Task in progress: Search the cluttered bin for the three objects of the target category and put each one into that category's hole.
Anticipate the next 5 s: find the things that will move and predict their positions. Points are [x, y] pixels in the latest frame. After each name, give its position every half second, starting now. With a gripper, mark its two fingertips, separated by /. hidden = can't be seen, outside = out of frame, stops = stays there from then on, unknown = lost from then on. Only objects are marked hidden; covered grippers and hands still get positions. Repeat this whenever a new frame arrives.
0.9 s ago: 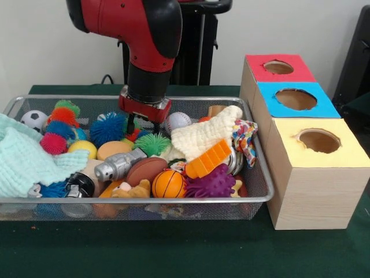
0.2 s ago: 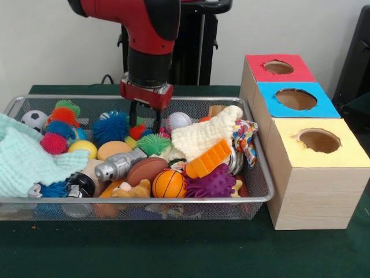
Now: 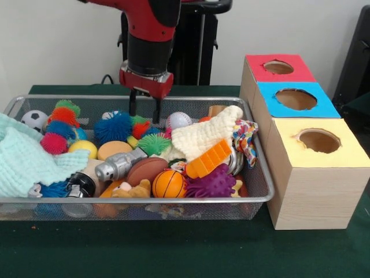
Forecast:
cream knitted cloth: [202, 136] [202, 136] [202, 136] [202, 136] [202, 137] [199, 142] [194, 148] [193, 149] [187, 147] [165, 142] [158, 140]
colourful polka-dot cloth: [245, 141] [245, 141] [245, 141] [245, 141] [245, 141] [246, 145] [245, 155] [242, 165] [237, 165] hidden hidden
green spiky ball: [153, 145] [153, 145] [153, 145] [153, 145] [153, 146] [153, 147] [151, 146] [150, 146] [148, 144] [132, 136] [124, 137]
silver toy figure: [120, 164] [120, 164] [120, 164] [120, 164] [120, 164] [120, 164] [120, 164] [120, 164] [120, 164] [116, 166] [111, 169]
gripper: [150, 119]/[132, 113] [149, 102]/[131, 96] [162, 104]/[143, 99] [187, 110]/[168, 106] [218, 124]/[198, 122] [228, 152]/[209, 150] [225, 168]/[206, 166] [210, 174]/[208, 174] [200, 171]/[198, 170] [160, 161]/[159, 160] [148, 155]/[146, 154]

